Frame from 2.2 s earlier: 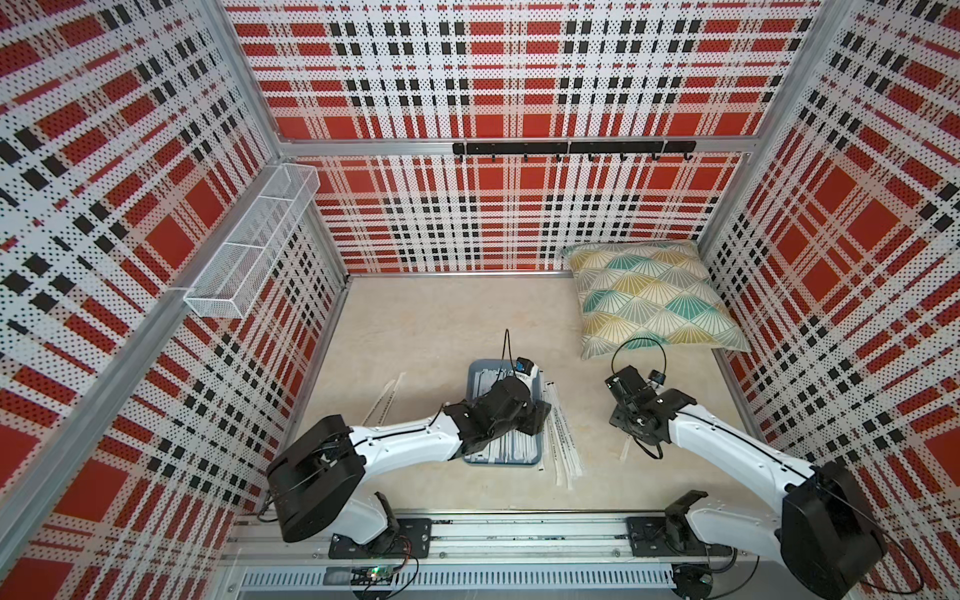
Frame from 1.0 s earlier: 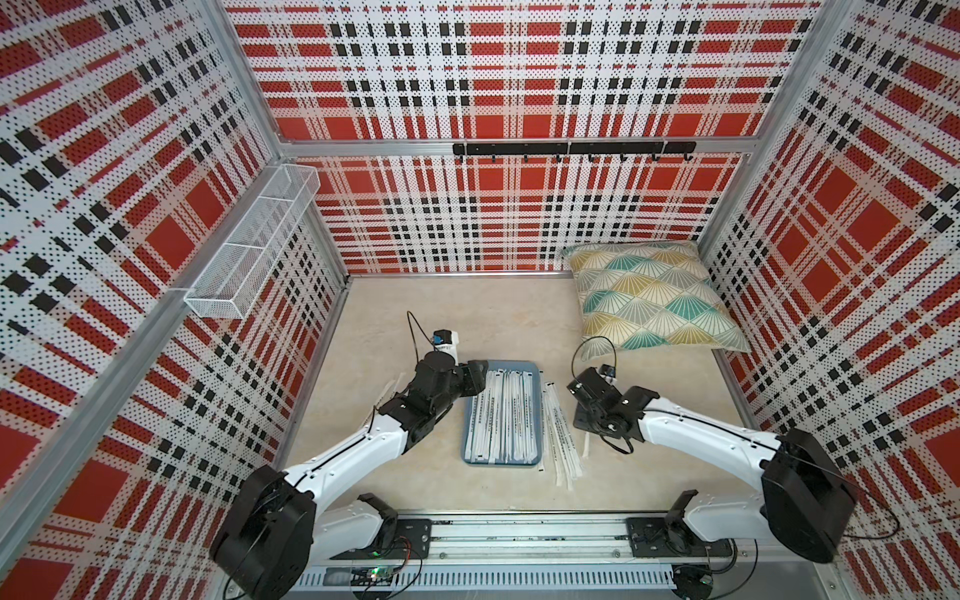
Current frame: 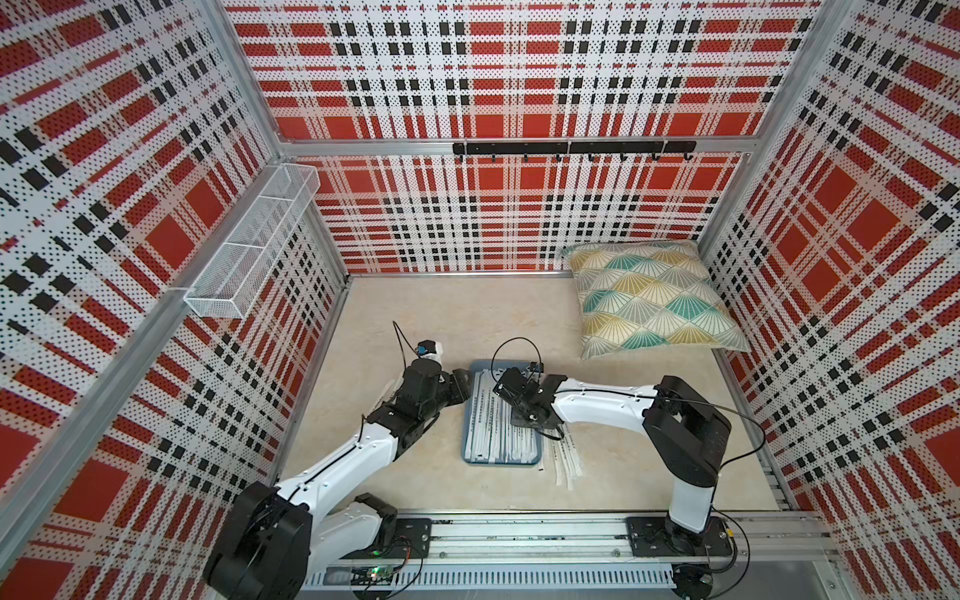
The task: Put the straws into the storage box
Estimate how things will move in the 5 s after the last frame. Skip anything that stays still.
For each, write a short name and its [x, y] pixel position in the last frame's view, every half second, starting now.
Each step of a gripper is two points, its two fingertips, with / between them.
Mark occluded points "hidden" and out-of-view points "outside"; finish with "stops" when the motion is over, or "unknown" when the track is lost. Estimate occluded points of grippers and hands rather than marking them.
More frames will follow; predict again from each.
white wrapped straw: [569, 436] [569, 436] [569, 436] [566, 435] [523, 418] stops
white wrapped straw: [384, 414] [384, 414] [384, 414] [384, 414] [384, 414] [384, 414] [384, 414] [384, 414] [385, 415] [398, 420] [435, 417]
robot's left gripper: [453, 379]/[471, 374] [461, 377]/[481, 375] [501, 393]/[522, 395] [493, 386]/[513, 387] [458, 378]/[477, 374] [457, 383]/[477, 379] [435, 379]/[454, 374] [388, 396]/[410, 382] [374, 411]/[396, 395] [399, 413]/[415, 401] [431, 410]/[440, 406]
robot's right gripper: [526, 416]/[530, 417] [542, 403]/[553, 405] [563, 422]/[571, 423] [568, 426]/[571, 426] [518, 406]/[520, 406] [524, 421]/[528, 421] [537, 407]/[545, 408] [546, 401]/[555, 402] [553, 400]/[562, 400] stops

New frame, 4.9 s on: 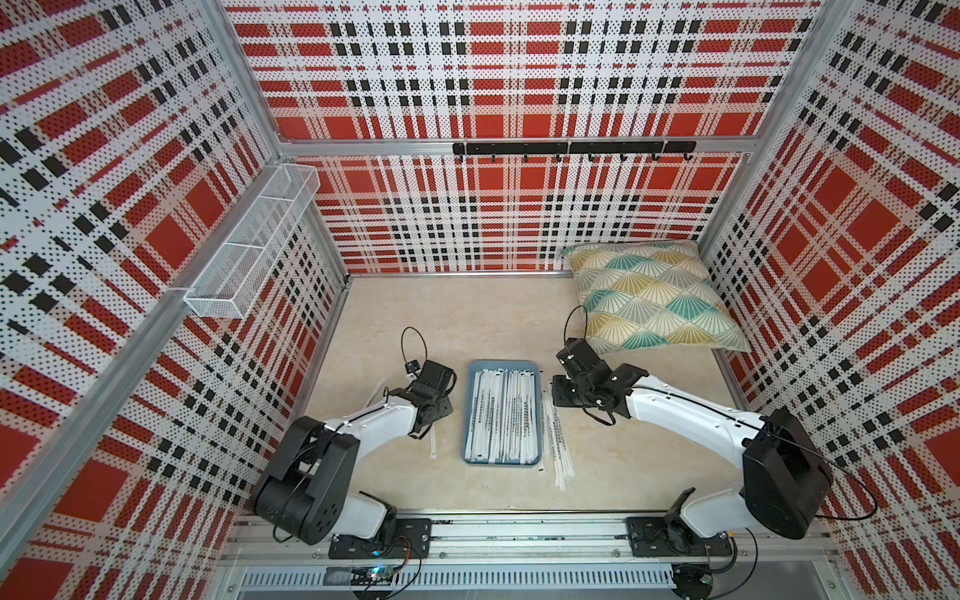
white wrapped straw: [434, 418] [441, 411] [502, 417] [493, 415] stops
white wrapped straw: [562, 436] [562, 436] [562, 436] [562, 436] [562, 436] [563, 436] [560, 429] [543, 419] [527, 417] stops
robot's left gripper: [428, 410]/[440, 405] [437, 400]/[440, 400] [500, 401]/[503, 401] [490, 402]/[496, 402] [475, 385]/[492, 383] [454, 370]/[473, 363] [458, 371]/[476, 365] [444, 373]/[462, 366] [445, 374]/[464, 368] [389, 381]/[409, 369] [341, 413]/[365, 393]
robot's right gripper: [552, 393]/[561, 393] [552, 392]/[561, 393] [557, 387]/[566, 389] [556, 390]/[565, 391] [568, 408]/[577, 409] [560, 430]/[568, 430] [561, 427]/[565, 427] [520, 402]/[524, 402] [529, 414]/[535, 415] [538, 397]/[547, 398] [552, 394]/[561, 396]

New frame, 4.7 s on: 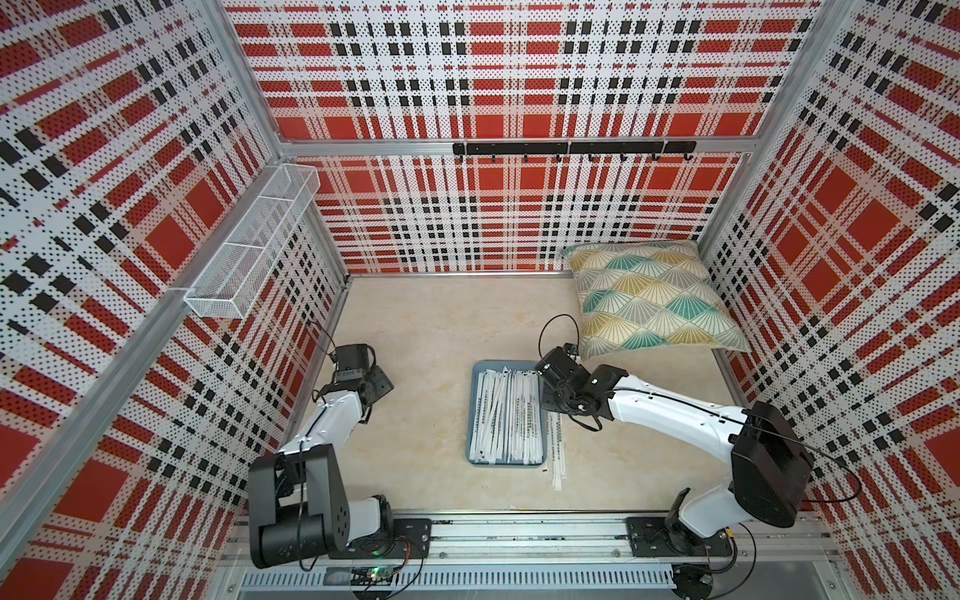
white wrapped straw: [362, 412] [362, 412] [388, 418] [406, 422] [417, 420] [464, 408] [488, 406] stops
robot's left gripper: [360, 398]/[382, 382] [341, 420]/[361, 400] [392, 415]/[410, 398] [408, 394]/[429, 384] [416, 400]/[422, 399] [459, 353]/[461, 353] [489, 389]/[490, 389] [480, 386]/[491, 386] [463, 349]/[486, 347] [467, 366]/[488, 364] [464, 370]/[485, 368]
robot's right gripper: [547, 398]/[556, 399] [554, 393]/[563, 394] [553, 391]/[562, 391] [551, 389]/[560, 390] [553, 392]/[562, 392] [554, 392]/[563, 393] [552, 393]/[561, 394] [554, 398]/[564, 399] [558, 419]/[565, 419] stops

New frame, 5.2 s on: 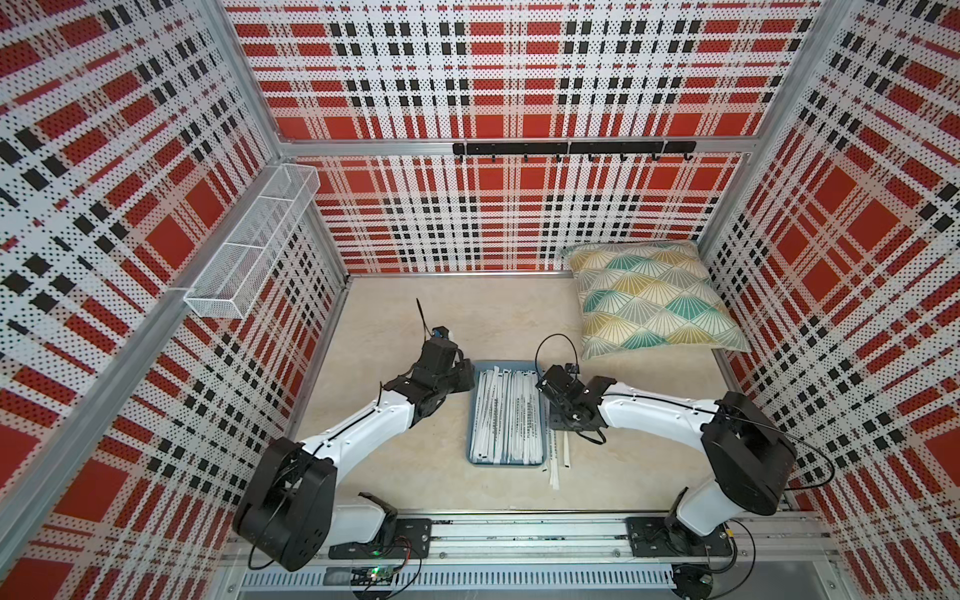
white wrapped straw: [564, 426] [509, 418] stops
white wrapped straw: [554, 447] [554, 447] [554, 447] [554, 447] [554, 447] [559, 445] [570, 442] [566, 440] [548, 429] [529, 418] [514, 418]
robot's left gripper: [454, 372]/[474, 369] [450, 389]/[471, 384] [449, 394]/[470, 389] [457, 387]/[479, 384] [466, 394]/[487, 392] [464, 394]/[486, 392] [463, 393]/[485, 391] [464, 393]/[485, 391] [464, 392]/[485, 390] [450, 386]/[470, 382] [458, 391]/[478, 388]
robot's right gripper: [563, 420]/[565, 420] [508, 407]/[511, 407] [501, 412]/[511, 413] [549, 418]/[559, 419] [551, 430]/[557, 430] [561, 427]/[567, 427] [573, 423]/[582, 424] [572, 430]/[581, 431] [573, 427]/[580, 428] [542, 397]/[545, 397] [513, 405]/[518, 405]

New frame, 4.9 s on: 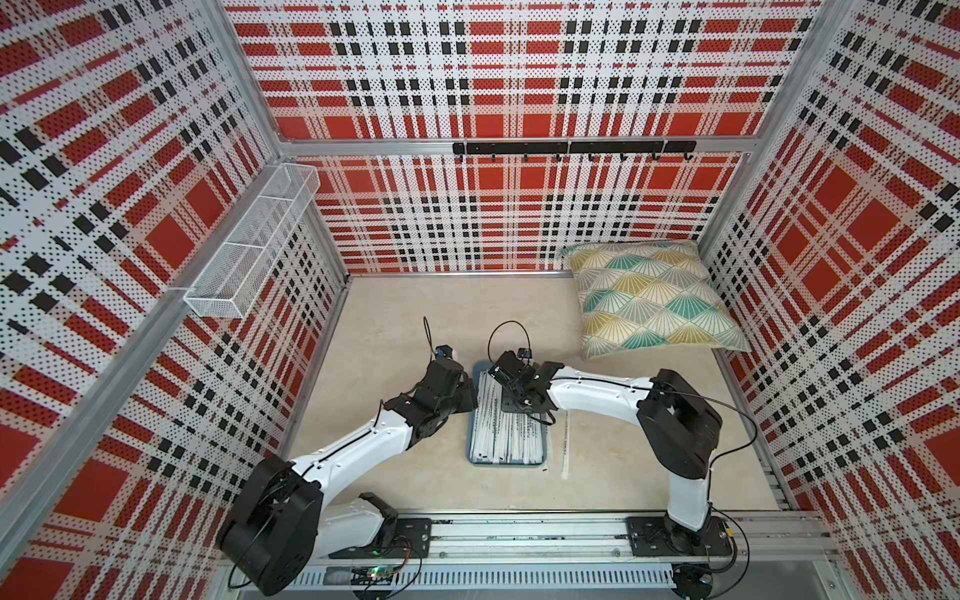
white wrapped straw: [569, 438] [569, 438] [569, 438] [544, 423] [526, 414] [523, 417] [523, 417] [516, 416] [509, 416] stops
robot's left gripper: [458, 391]/[477, 389] [452, 390]/[475, 387] [477, 395]/[501, 397] [447, 378]/[470, 374] [458, 380]/[480, 376] [461, 382]/[484, 378] [454, 382]/[476, 378] [454, 386]/[476, 382] [439, 387]/[461, 381] stops
robot's right gripper: [513, 402]/[516, 402] [533, 399]/[542, 400] [562, 423]/[571, 425] [548, 403]/[551, 403] [523, 399]/[526, 400] [520, 404]/[525, 405] [544, 392]/[553, 394] [546, 412]/[561, 414] [535, 408]/[550, 410] [547, 413]/[559, 415] [546, 412]/[554, 413]

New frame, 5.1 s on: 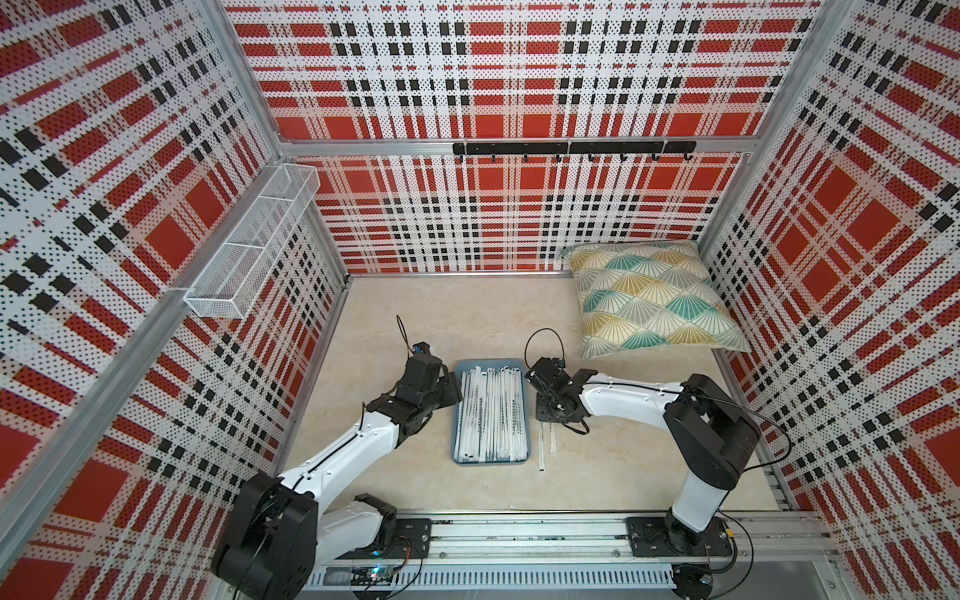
white wrapped straw: [550, 414] [527, 411] [523, 412] stops
white wrapped straw: [540, 432] [540, 432] [540, 432] [540, 432] [524, 424] [504, 416] stops
robot's left gripper: [438, 388]/[460, 382] [433, 388]/[454, 381] [433, 389]/[454, 382] [439, 393]/[461, 387] [437, 392]/[458, 385] [428, 386]/[450, 377] [430, 385]/[451, 377] [424, 359]/[461, 353] [352, 364]/[387, 344] [363, 356]/[401, 347] [358, 360]/[395, 348]
robot's right gripper: [548, 412]/[552, 412] [512, 389]/[514, 389] [518, 408]/[528, 408] [538, 411]/[550, 412] [543, 412]/[545, 412] [497, 394]/[500, 394] [501, 402]/[510, 402] [539, 358]/[575, 358] [640, 362]/[680, 372] [637, 353]/[675, 358] [636, 345]/[673, 351]

